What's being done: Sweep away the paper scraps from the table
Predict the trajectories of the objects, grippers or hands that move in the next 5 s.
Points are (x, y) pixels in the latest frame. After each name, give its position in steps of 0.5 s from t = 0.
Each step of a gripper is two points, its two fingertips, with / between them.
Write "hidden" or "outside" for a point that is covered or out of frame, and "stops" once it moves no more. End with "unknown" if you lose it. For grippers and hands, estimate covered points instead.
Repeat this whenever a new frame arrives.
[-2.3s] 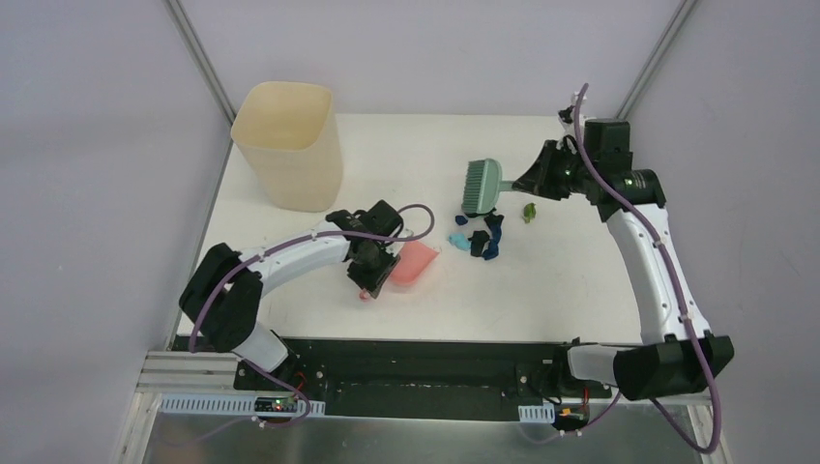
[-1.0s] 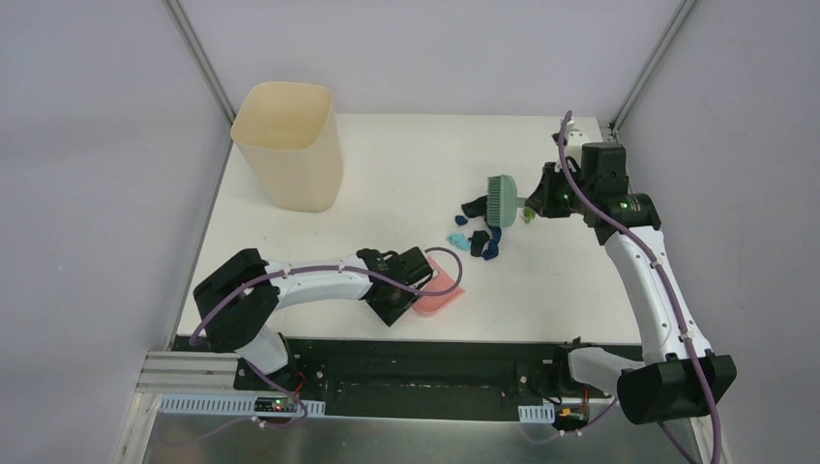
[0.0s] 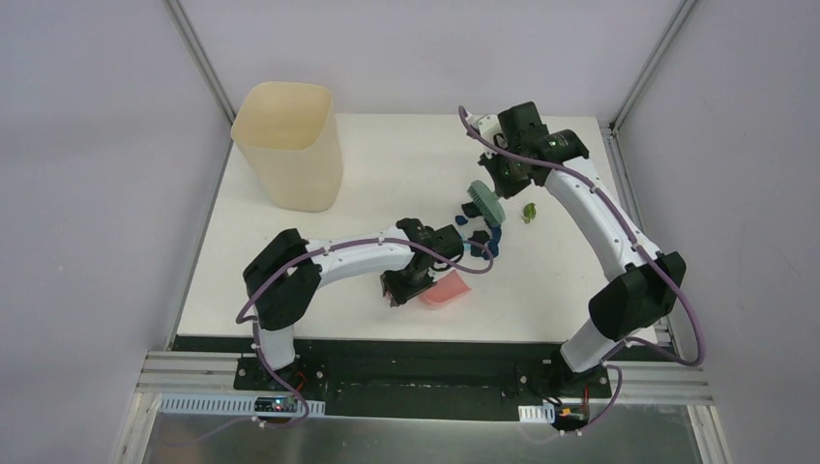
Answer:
pink dustpan: (438, 290) (443, 286) (443, 286) (443, 286) (438, 282) (422, 274) (414, 270) (408, 267) (401, 264) (393, 230) (384, 190)
green hand brush: (488, 201) (458, 215) (482, 213) (495, 218) (467, 229) (467, 203) (460, 198) (448, 201) (435, 204) (454, 212) (469, 235)
light blue paper scrap: (459, 241) hidden hidden (436, 285) (431, 281) (417, 272) (410, 270) (403, 270) (396, 269) (388, 239) (379, 205)
long dark blue paper scrap: (493, 242) (493, 240) (493, 241) (484, 252) (454, 268) (436, 257) (428, 253) (422, 252) (417, 251) (406, 216) (394, 178)
small black paper scrap: (479, 242) (480, 249) (477, 252) (470, 262) (450, 277) (437, 267) (429, 263) (420, 262) (411, 262) (402, 230) (392, 193)
large black paper scrap: (480, 209) (480, 209) (480, 207) (472, 207) (451, 208) (445, 203) (434, 203) (422, 207) (409, 211) (398, 187) (389, 160)
robot's left gripper: (389, 295)/(393, 303) (395, 296)/(399, 303) (394, 295)/(399, 302) (394, 296)/(399, 303) (396, 294)/(400, 301) (377, 290)/(382, 297) (361, 289)/(367, 295) (351, 293)/(357, 299) (355, 286)/(361, 292) (354, 276)/(361, 282) (346, 240)/(353, 245)
robot's right gripper: (500, 191)/(500, 191) (469, 207)/(469, 207) (500, 192)/(501, 192) (497, 209)/(497, 209) (490, 201)/(490, 201) (483, 180)/(483, 180) (485, 170)/(486, 169) (459, 172)/(460, 172) (452, 193)/(452, 193) (485, 184)/(485, 184) (501, 226)/(502, 225)

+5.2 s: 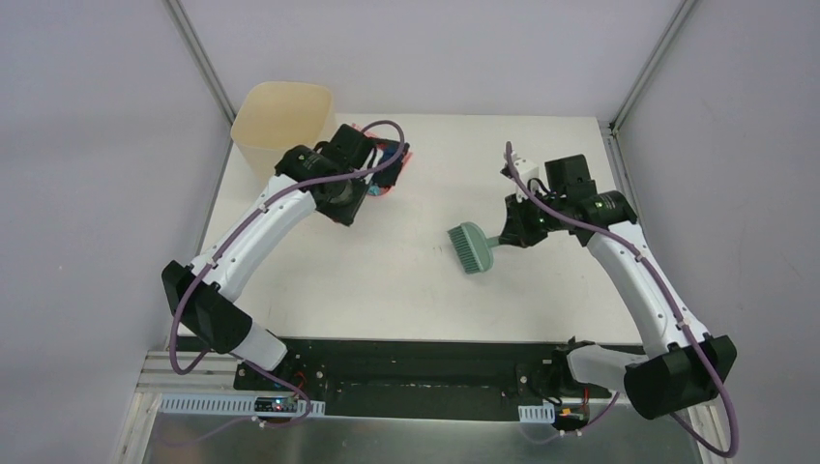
pink dustpan: (379, 170) (350, 121) (297, 100) (266, 101) (249, 83) (249, 77) (252, 73) (256, 73) (264, 83) (264, 90) (304, 74)
green hand brush: (477, 246) (473, 252) (474, 249) (473, 250) (460, 259) (454, 267) (449, 275) (448, 278) (448, 279) (448, 280) (454, 275)
light blue paper scrap: (374, 188) (355, 144) (311, 121) (285, 122) hidden hidden hidden hidden hidden hidden hidden
long dark blue paper scrap: (388, 159) (363, 114) (313, 87) (285, 85) hidden hidden hidden hidden hidden hidden hidden
small black paper scrap: (387, 176) (366, 131) (318, 107) (290, 107) hidden hidden hidden hidden hidden hidden hidden
large black paper scrap: (384, 147) (363, 101) (311, 75) (282, 75) hidden hidden hidden hidden hidden hidden hidden
robot's left gripper: (339, 216)/(348, 220) (330, 174)/(339, 177) (286, 156)/(297, 158) (263, 164)/(273, 165) (245, 151)/(255, 152) (215, 146)/(225, 151) (213, 121)/(218, 129) (210, 104)/(215, 112) (222, 113)/(226, 121) (222, 127)/(227, 135) (257, 121)/(266, 128)
robot's right gripper: (502, 239)/(503, 239) (501, 249)/(501, 249) (504, 246)/(504, 246) (507, 246)/(507, 246) (496, 255)/(496, 255) (483, 267)/(483, 266) (480, 272)/(480, 272) (480, 272)/(480, 272) (480, 272)/(480, 272) (479, 273)/(480, 273) (486, 267)/(486, 267)

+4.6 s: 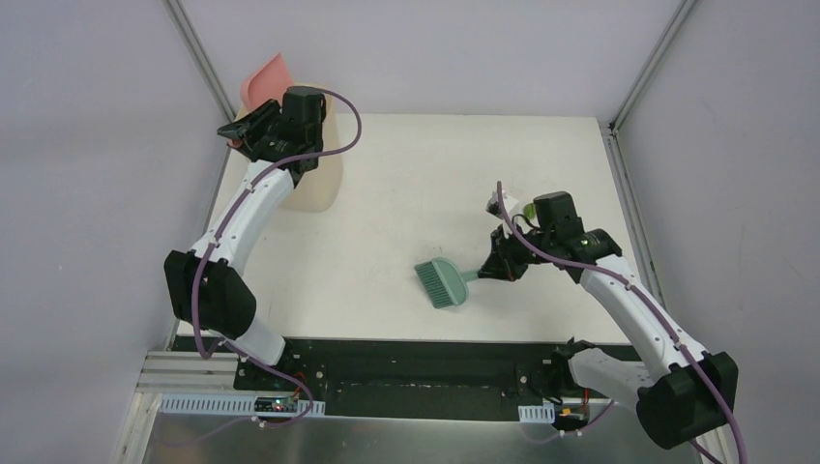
pink dustpan: (264, 91) (315, 69) (396, 179) (453, 241) (466, 248) (469, 255) (471, 261) (470, 263) (461, 259) stops
green hand brush: (448, 281) (455, 273) (491, 241) (553, 189) (574, 186) (577, 182) (572, 186) (550, 196) (510, 214) (480, 226) (494, 209)
green paper scrap: (529, 211) hidden (529, 211) (529, 211) (529, 211) (529, 211) (529, 211) (519, 217) (491, 234) (455, 257) (453, 254)
robot's left gripper: (222, 125)/(227, 134) (272, 131)/(281, 137) (355, 223)/(362, 229) (410, 269)/(416, 275) (425, 278)/(430, 283) (430, 277)/(436, 285) (430, 278)/(435, 284) (424, 274)/(429, 280) (412, 272)/(418, 277) (414, 281)/(419, 287) (413, 280)/(419, 286)
robot's right gripper: (480, 272)/(480, 272) (488, 264)/(488, 264) (520, 234)/(520, 234) (578, 184)/(579, 184) (587, 180)/(587, 180) (593, 175)/(593, 174) (590, 173)/(591, 173) (551, 182)/(551, 182) (520, 197)/(520, 196) (503, 209)/(503, 209) (521, 195)/(521, 195)

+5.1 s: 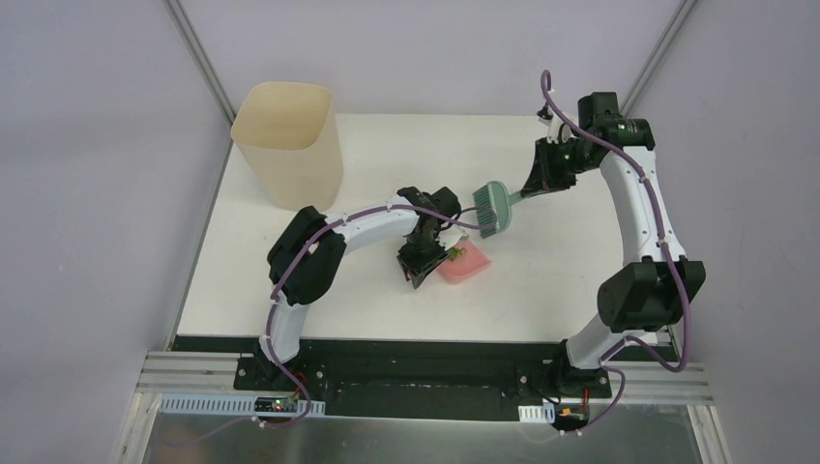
pink dustpan: (459, 261) (455, 260) (452, 255) (445, 229) (433, 180) (394, 134) (307, 98) (262, 89) (251, 83) (259, 76) (257, 71)
green hand brush: (497, 206) (561, 195) (546, 207) (520, 223) (487, 238) (476, 243) (475, 246) (470, 251) (461, 260) stops
green paper scrap: (454, 253) (451, 253) (450, 243) (448, 238) hidden (387, 149) hidden hidden hidden hidden hidden
robot's left gripper: (413, 280)/(418, 286) (409, 279)/(414, 285) (405, 272)/(410, 279) (398, 260)/(403, 266) (383, 214)/(390, 221) (348, 176)/(357, 181) (285, 162)/(295, 166) (247, 157)/(258, 160) (228, 142)/(237, 148) (221, 109)/(226, 118) (218, 106)/(223, 114)
robot's right gripper: (525, 194)/(526, 194) (572, 183)/(573, 183) (563, 205)/(564, 205) (543, 229)/(543, 229) (523, 241)/(523, 241) (515, 244)/(515, 244) (516, 246)/(516, 246) (514, 247)/(514, 247) (499, 256)/(500, 256) stops

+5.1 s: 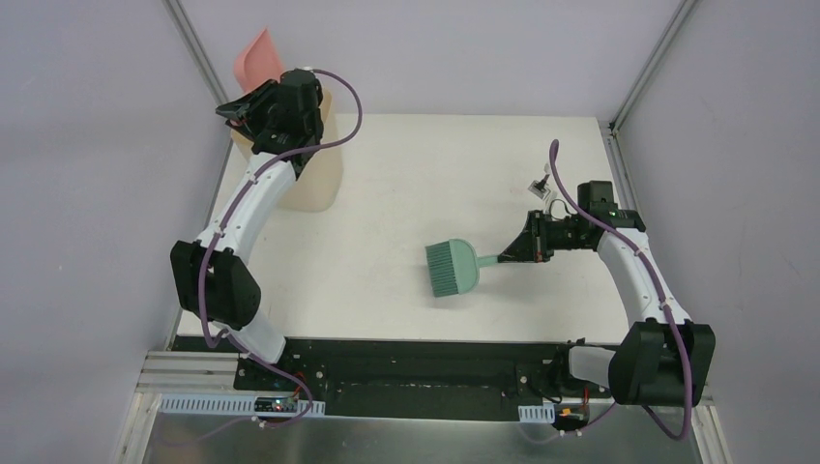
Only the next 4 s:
pink dustpan: (256, 69) (308, 64) (361, 123) (403, 194) (422, 223) (416, 238) stops
green hand brush: (459, 265) (461, 263) (462, 262) (456, 267) (450, 277) (446, 291) stops
robot's left gripper: (220, 104)/(225, 113) (264, 99)/(268, 107) (308, 153)/(314, 161) (360, 237)/(367, 244) (385, 259)/(391, 264) (378, 260)/(399, 278) (376, 253)/(401, 276) (368, 232)/(396, 256) (326, 214)/(364, 225)
robot's right gripper: (499, 258)/(500, 258) (501, 255)/(501, 255) (502, 253)/(503, 253) (495, 255)/(495, 256) (487, 263)/(487, 263) (479, 271)/(487, 281) (495, 257)/(517, 268) (522, 218)/(552, 224) (537, 210)/(570, 218)

